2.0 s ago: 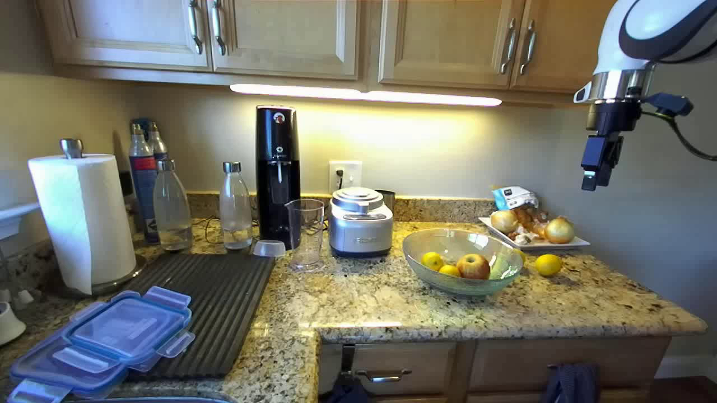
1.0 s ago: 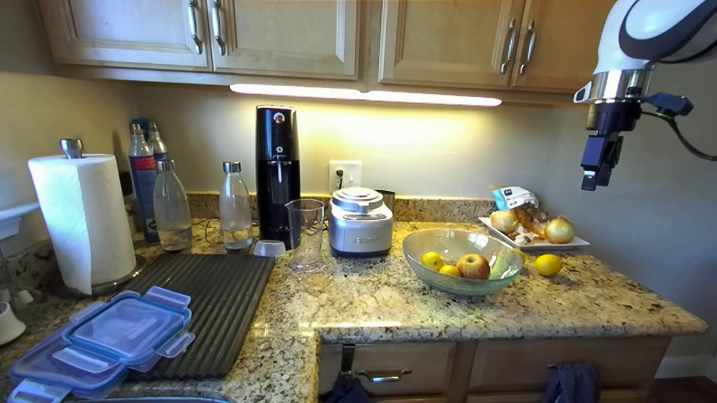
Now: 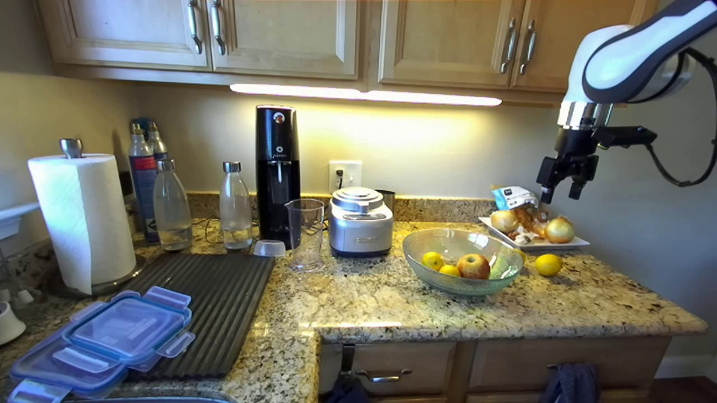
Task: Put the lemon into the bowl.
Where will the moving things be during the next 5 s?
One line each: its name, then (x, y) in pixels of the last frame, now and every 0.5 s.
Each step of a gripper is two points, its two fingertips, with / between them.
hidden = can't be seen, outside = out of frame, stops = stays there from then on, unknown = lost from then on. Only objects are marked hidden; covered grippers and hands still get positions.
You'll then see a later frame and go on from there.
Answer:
gripper: (572, 198)/(547, 203) (581, 216)/(547, 217) (586, 222)/(550, 223) (579, 224)/(542, 221) (583, 232)/(547, 226) (587, 242)/(551, 233) (588, 248)/(553, 239) (590, 257)/(556, 248) (579, 266)/(547, 253) (566, 268)/(538, 253) (566, 273)/(538, 257)

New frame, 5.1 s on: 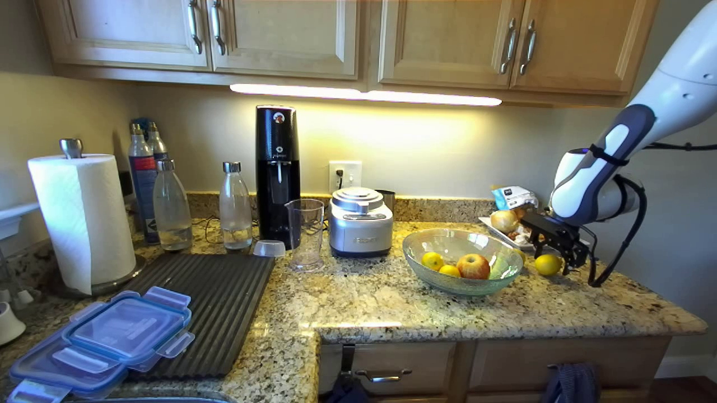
yellow lemon: (548, 265) (548, 265) (551, 263) (545, 240) (539, 217) (509, 214) (491, 231) (478, 244) (466, 253) (436, 269) (434, 270)
gripper: (565, 273)/(538, 258) (560, 272)/(542, 262) (564, 270)/(546, 260) (562, 253)/(544, 243) (552, 224)/(533, 215) (519, 217)/(498, 207) (499, 237)/(477, 228) (489, 255)/(468, 248) (484, 251)/(456, 242) (487, 237)/(455, 226) (504, 213)/(473, 202)

